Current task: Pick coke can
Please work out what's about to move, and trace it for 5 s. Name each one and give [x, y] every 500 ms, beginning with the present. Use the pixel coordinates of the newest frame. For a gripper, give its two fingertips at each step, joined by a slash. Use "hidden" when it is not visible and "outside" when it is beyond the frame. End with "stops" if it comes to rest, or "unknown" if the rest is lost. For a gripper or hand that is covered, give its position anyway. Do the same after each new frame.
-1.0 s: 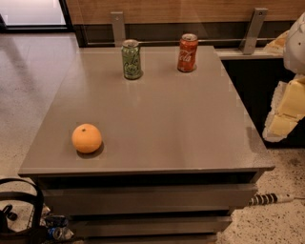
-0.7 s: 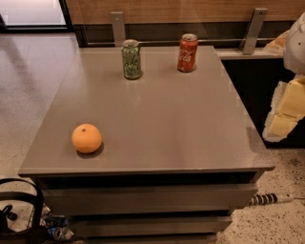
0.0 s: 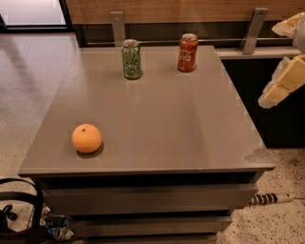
robot gripper: [263, 103]/[274, 30] [246, 89]/[267, 28] [229, 76]/[261, 26] [216, 65]/[253, 24] [210, 61]/[244, 19] [199, 59]/[232, 23] [188, 58]/[220, 26] [184, 59]/[215, 30] [183, 61]/[213, 34] [178, 61]/[208, 36] [175, 57]/[198, 40]

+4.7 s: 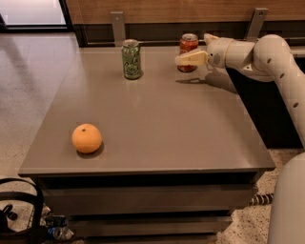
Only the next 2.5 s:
red coke can: [188, 53] [185, 54] [183, 54] [181, 52] [180, 45] [178, 37]
robot gripper: [177, 61]/[206, 37] [174, 56]/[194, 41] [174, 54]/[187, 43] [173, 51]/[183, 41] [171, 45]/[182, 32] [169, 38]/[181, 24]

